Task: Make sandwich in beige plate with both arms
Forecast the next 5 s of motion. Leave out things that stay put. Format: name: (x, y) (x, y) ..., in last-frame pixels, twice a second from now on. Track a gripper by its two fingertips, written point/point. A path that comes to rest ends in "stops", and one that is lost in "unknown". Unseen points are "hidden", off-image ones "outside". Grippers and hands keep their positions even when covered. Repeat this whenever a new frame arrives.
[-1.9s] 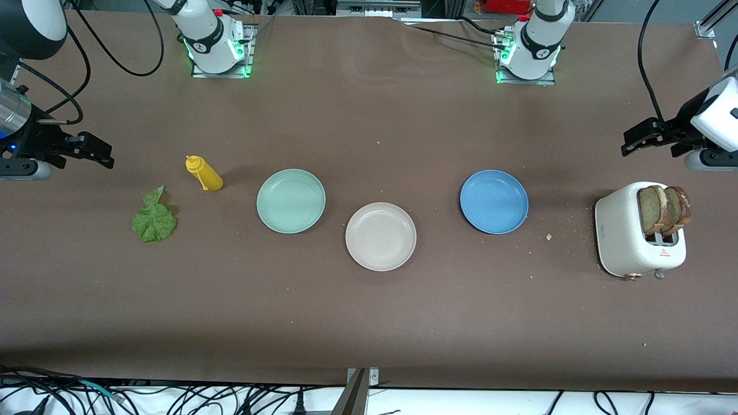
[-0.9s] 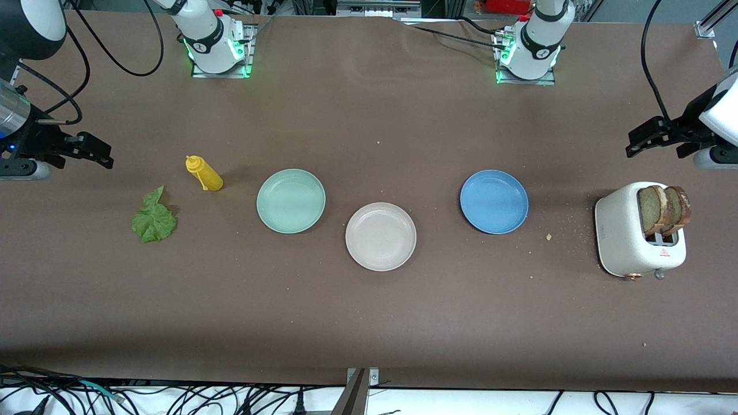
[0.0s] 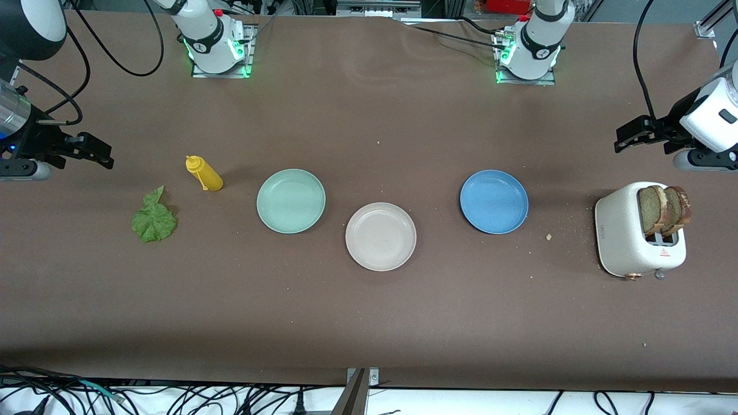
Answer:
robot's left gripper: (617, 148)/(663, 149) (619, 148)/(665, 149) (621, 148)/(667, 149) (621, 148)/(667, 149) (621, 148)/(667, 149) (622, 148)/(667, 149) (622, 148)/(668, 149) (622, 149)/(668, 150) (612, 156)/(656, 157) (624, 168)/(666, 170) (641, 187)/(681, 189)

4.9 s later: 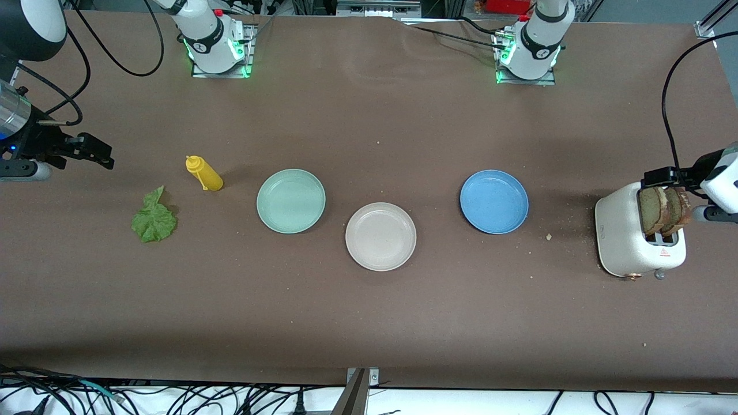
brown bread slice: (653, 211) (653, 211) (651, 211) (650, 211) (646, 207) (640, 200) (634, 193) (546, 186) (461, 186) (399, 203) (382, 221)
robot's left gripper: (643, 184)/(684, 186) (638, 195)/(676, 198) (636, 203)/(672, 205) (637, 206)/(658, 207) (647, 207)/(651, 207) (688, 196)/(693, 197) (652, 184)/(656, 185) (557, 180)/(559, 181) (476, 184)/(477, 185) (412, 203)/(413, 203) (391, 220)/(392, 220)
robot's right gripper: (66, 165)/(110, 165) (66, 165)/(110, 165) (66, 165)/(110, 165) (66, 165)/(110, 165) (66, 165)/(110, 165) (65, 165)/(109, 165) (65, 165)/(109, 165) (65, 165)/(108, 166) (76, 167)/(117, 167) (102, 177)/(134, 164) (130, 178)/(152, 152)

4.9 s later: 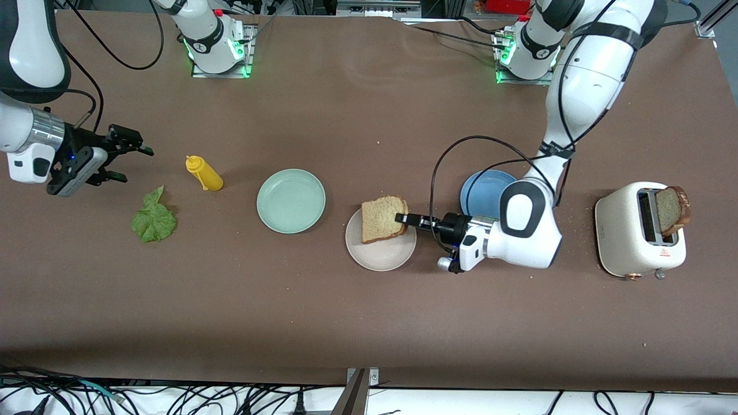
brown bread slice: (384, 219) (374, 228) (385, 235) stops
yellow mustard bottle: (204, 174) (204, 174) (204, 174) (204, 174) (204, 174) (203, 176) (202, 179) (198, 195) (203, 219) (221, 227) (272, 223)
robot's left gripper: (395, 217)/(396, 217) (382, 224)/(387, 225) (401, 234)/(419, 236) (454, 242)/(482, 241) (512, 238)/(545, 238) (531, 238)/(566, 237) (546, 234)/(583, 236) (561, 220)/(600, 224) (582, 219)/(621, 221) (603, 219)/(641, 219) (622, 219)/(659, 217)
robot's right gripper: (126, 178)/(151, 153) (138, 182)/(151, 151) (160, 190)/(170, 160) (179, 189)/(187, 160) (189, 179)/(195, 151) (194, 186)/(202, 157) (210, 190)/(217, 168) (210, 199)/(213, 190) (217, 224)/(218, 220) (228, 233)/(230, 228) (265, 228)/(268, 225)

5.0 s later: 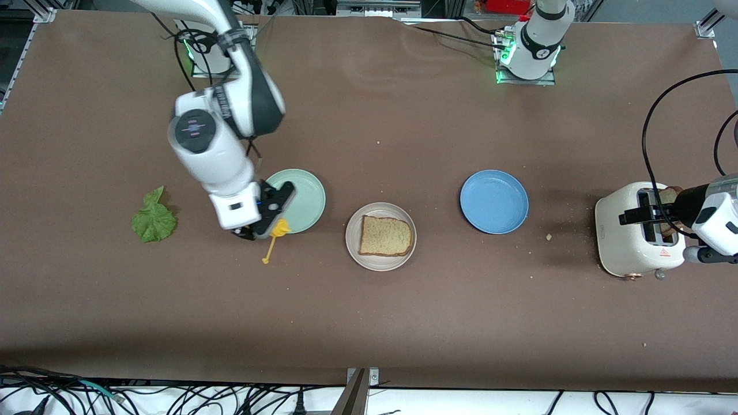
yellow mustard bottle: (271, 224) (290, 218) (310, 211) (330, 205) (309, 211) (242, 211) (198, 206) (187, 190) (188, 175) (196, 177) (196, 180)
robot's left gripper: (621, 219)/(659, 217) (627, 219)/(664, 216) (626, 219)/(663, 216) (633, 208)/(671, 205) stops
robot's right gripper: (263, 229)/(266, 225) (316, 224)/(318, 221) (324, 212)/(325, 209) (324, 212)/(325, 210) (305, 219)/(307, 216) (230, 212)/(232, 208) (206, 210)/(208, 206) (202, 193)/(204, 189) (202, 178)/(203, 174) (211, 180)/(212, 176) (209, 184)/(212, 173)

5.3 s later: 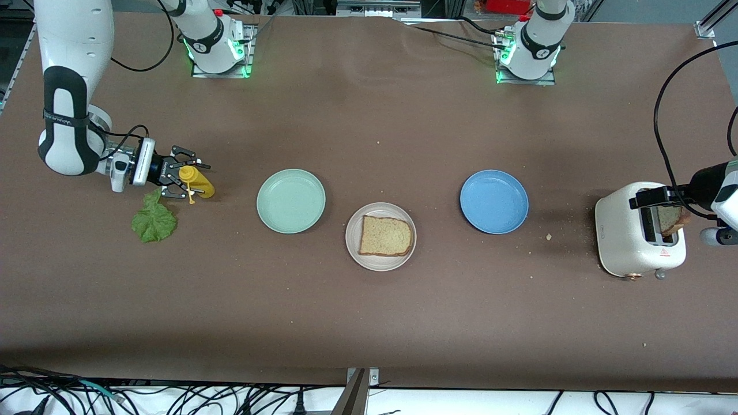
green lettuce leaf: (153, 218) (153, 218) (153, 218) (153, 218) (153, 218) (153, 218) (152, 218) (148, 219) (142, 221) (122, 211) (169, 204)
robot's right gripper: (206, 190)/(210, 168) (189, 192)/(196, 163) (160, 184)/(167, 155) (132, 188)/(140, 159) (106, 198)/(125, 177) (114, 213)/(140, 202) (130, 219)/(158, 212) (142, 218)/(156, 215) (144, 217)/(147, 216) (123, 205)/(126, 204) (128, 193)/(131, 192)

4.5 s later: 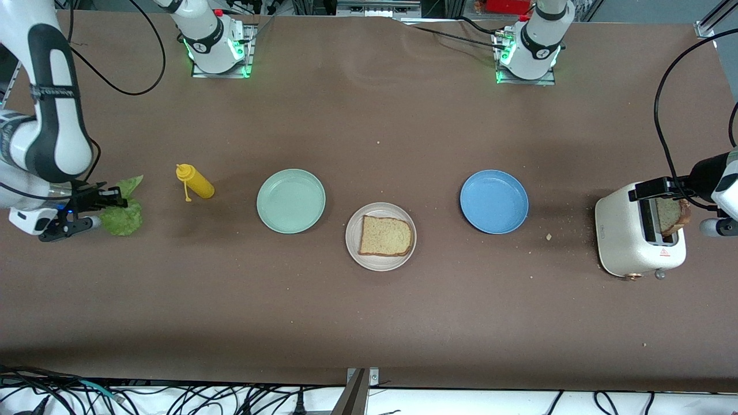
green lettuce leaf: (121, 210) (172, 203) (235, 200) (344, 207) (366, 218) (372, 225) stops
robot's right gripper: (122, 204)/(125, 203) (131, 193)/(134, 192) (235, 191)/(238, 192) (345, 201)/(347, 202) (378, 213)/(380, 215) (378, 219)/(380, 220) (370, 220)/(381, 227) (345, 208)/(370, 224) (248, 178)/(280, 195) (121, 175)/(157, 187) (87, 176)/(127, 183)

